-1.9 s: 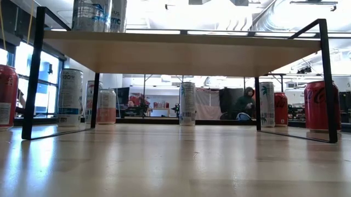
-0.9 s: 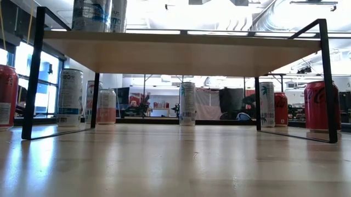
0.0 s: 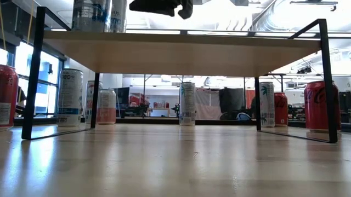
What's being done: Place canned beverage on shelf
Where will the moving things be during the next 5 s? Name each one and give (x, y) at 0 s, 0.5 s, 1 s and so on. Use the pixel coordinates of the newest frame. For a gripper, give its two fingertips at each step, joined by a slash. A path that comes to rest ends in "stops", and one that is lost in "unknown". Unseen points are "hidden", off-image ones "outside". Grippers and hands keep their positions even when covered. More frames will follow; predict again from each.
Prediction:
silver Arctic Vibe can: (91, 14) (91, 14) (92, 14) (95, 14) (98, 14) (99, 14) (91, 13) (86, 11) (92, 7) (99, 9) (99, 12)
right gripper: (130, 8)/(135, 1) (116, 5)/(107, 0) (110, 5)/(83, 1) (116, 15)/(75, 4) (111, 22)/(72, 9) (111, 19)/(76, 9) (104, 12)/(75, 4) (99, 7)/(74, 0) outside (114, 0)/(96, 0) (112, 3)/(96, 0)

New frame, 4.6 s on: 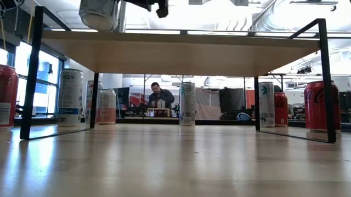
silver Arctic Vibe can: (100, 10) (99, 12) (101, 14) (104, 14) (105, 14) (106, 14) (108, 15) (106, 15) (103, 15) stops
right gripper: (114, 0)/(96, 0) (112, 4)/(96, 0) (111, 10)/(98, 0) (113, 14)/(97, 1) (113, 16)/(95, 2) (114, 16)/(94, 2) (115, 19)/(94, 5) (114, 22)/(93, 6) (112, 23)/(89, 7) stops

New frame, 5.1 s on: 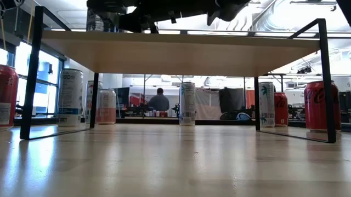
right gripper: (112, 23)/(87, 4) (114, 15)/(99, 0) (121, 11)/(117, 0) (119, 7)/(120, 0) (118, 4)/(120, 0) (119, 6)/(122, 0) (120, 6)/(122, 0) (120, 5)/(121, 0) outside outside outside

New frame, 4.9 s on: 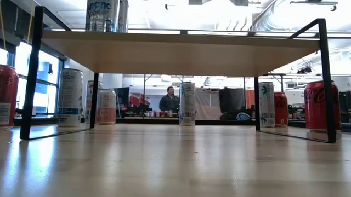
white can with blue band: (70, 98) (70, 98) (70, 98) (70, 98) (70, 98) (72, 98) (76, 98) (75, 98) (72, 98) (62, 62) (36, 26)
left gripper: outside (67, 14)/(66, 3) (63, 42)/(69, 31) (64, 59)/(75, 48) (62, 67)/(77, 58) (66, 72)/(78, 65) (73, 75)/(80, 72) (73, 79)/(80, 78) (72, 81)/(76, 80) (60, 47)/(64, 44) (36, 10)/(34, 4)

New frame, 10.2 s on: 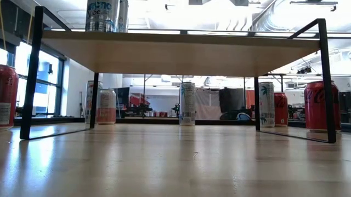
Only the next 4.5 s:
white can with blue band: hidden hidden hidden hidden (12, 72) (12, 72) (20, 74) (26, 76) (32, 77) (36, 77)
right gripper: outside outside outside outside outside outside outside outside (98, 7)/(101, 0) (111, 11)/(119, 1)

